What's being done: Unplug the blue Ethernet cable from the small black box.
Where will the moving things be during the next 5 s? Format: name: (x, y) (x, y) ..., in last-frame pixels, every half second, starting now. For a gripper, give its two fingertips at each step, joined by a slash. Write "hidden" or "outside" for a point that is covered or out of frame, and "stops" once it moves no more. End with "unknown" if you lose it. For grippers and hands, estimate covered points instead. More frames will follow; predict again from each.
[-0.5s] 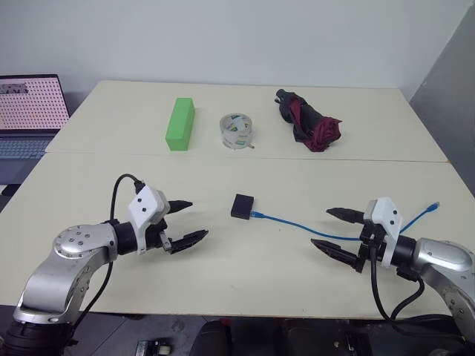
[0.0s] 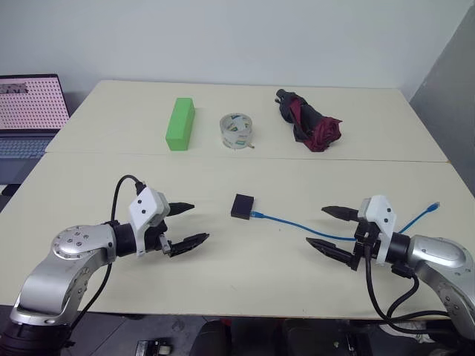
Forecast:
small black box: (242, 206) (242, 206) (242, 206) (240, 207) (239, 206) (235, 206) (238, 208) (243, 210) (249, 212) (249, 214) (249, 216)
blue Ethernet cable: (347, 236) (347, 236) (347, 236) (346, 235) (346, 230) (345, 225) (347, 227) (351, 231) (355, 234) stops
left gripper: (195, 206)/(210, 234) (198, 211)/(212, 240) (201, 216)/(213, 246) (208, 216)/(219, 243) (226, 202)/(237, 218) (235, 201)/(239, 209) (240, 203)/(242, 210) (246, 205)/(246, 214) (252, 208)/(252, 217) (251, 209)/(251, 219) (251, 211)/(251, 221)
right gripper: (321, 209)/(306, 238) (296, 210)/(285, 232) (270, 211)/(264, 226) (254, 212)/(253, 218) (256, 207)/(257, 213) (254, 204)/(255, 211) (256, 204)/(257, 215) (262, 205)/(261, 221) (263, 209)/(261, 229) (264, 211)/(262, 230) (266, 213)/(263, 230)

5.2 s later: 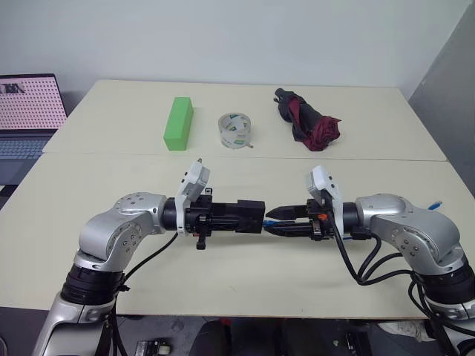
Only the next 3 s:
small black box: (251, 217) (246, 219) (241, 221) (235, 212) (213, 194) (183, 180) (181, 184)
blue Ethernet cable: (355, 234) (360, 239) (364, 244) (378, 238) (389, 234) stops
left gripper: (252, 211)/(252, 221) (248, 214)/(248, 223) (243, 217)/(243, 225) (238, 208)/(239, 217) (215, 189)/(220, 197) (181, 176)/(194, 185) (173, 188)/(195, 198)
right gripper: (265, 215)/(263, 228) (272, 219)/(271, 229) (279, 223)/(279, 230) (300, 195)/(294, 205) (303, 174)/(292, 196) (282, 173)/(272, 202) (279, 175)/(269, 204)

